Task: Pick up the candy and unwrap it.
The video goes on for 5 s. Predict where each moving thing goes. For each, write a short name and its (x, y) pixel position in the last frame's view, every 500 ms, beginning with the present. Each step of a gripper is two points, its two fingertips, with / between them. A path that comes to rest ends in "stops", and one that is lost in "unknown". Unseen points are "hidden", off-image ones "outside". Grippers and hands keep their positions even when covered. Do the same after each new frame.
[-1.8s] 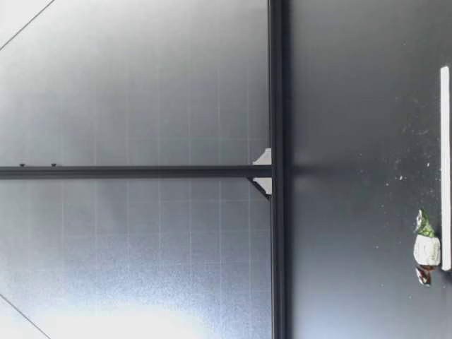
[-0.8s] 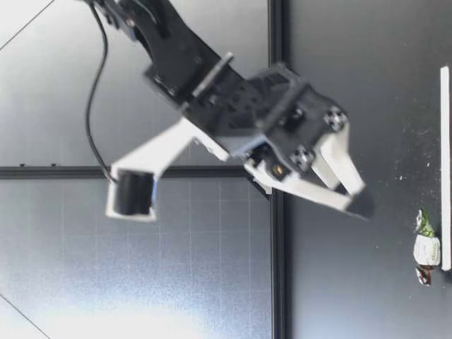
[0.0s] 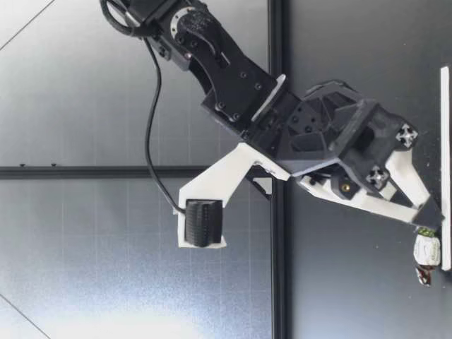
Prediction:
green, white and brown candy wrapper: (426, 249) (427, 250) (294, 227) (191, 194) (180, 190) (174, 189) (168, 187) (164, 184) (158, 181) (169, 187) (179, 194)
robot's left gripper: outside outside outside (152, 258)/(157, 273) (156, 222)/(164, 230) (161, 223)/(162, 224) (155, 237)/(155, 237) (149, 222)/(149, 222) (146, 227)/(146, 227) (158, 234)/(158, 234) (154, 236)/(154, 236)
robot's right gripper: (418, 218)/(384, 208) (402, 213)/(401, 213) (257, 178)/(257, 178) (172, 146)/(172, 146) (172, 145)/(172, 145) (171, 144)/(171, 144) (151, 135)/(151, 135) (152, 132)/(152, 132) (137, 131)/(140, 130) (100, 152)/(124, 148) (103, 174)/(133, 165)

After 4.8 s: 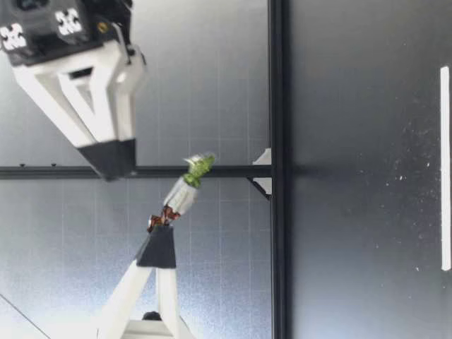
green, white and brown candy wrapper: (181, 194) (178, 193) (181, 195) (193, 204) (216, 194) (214, 195) (208, 185) (202, 174) (200, 163) (195, 161) (226, 158)
robot's left gripper: (156, 237)/(156, 237) (151, 236)/(151, 236) (151, 235)/(151, 235) (163, 241)/(163, 241) (202, 238)/(198, 241) (204, 211)/(192, 207) (221, 206)/(215, 194) (238, 212)/(238, 201) (215, 215)/(218, 209) (164, 234)/(163, 235) (147, 247)/(146, 247)
robot's right gripper: (91, 163)/(118, 157) (122, 184)/(152, 172) (149, 186)/(161, 179) (157, 182)/(158, 182) (178, 173)/(179, 173) (173, 177)/(174, 177) (158, 172)/(158, 171) (163, 156)/(163, 156) (171, 142)/(171, 142) (157, 148)/(166, 143) (125, 138)/(138, 137)

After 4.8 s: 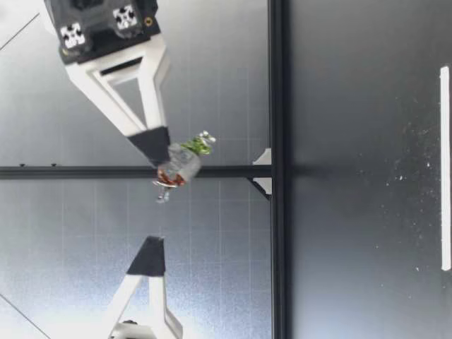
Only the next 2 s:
green, white and brown candy wrapper: (182, 165) (292, 148) (380, 134) stops
robot's left gripper: (149, 246)/(147, 247) (129, 238)/(128, 239) (129, 238)/(128, 238) (144, 239)/(143, 240) (114, 245)/(113, 246)
robot's right gripper: (138, 148)/(148, 144) (130, 139)/(142, 137) (131, 137)/(143, 136) (137, 134)/(148, 133) (106, 135)/(122, 135)

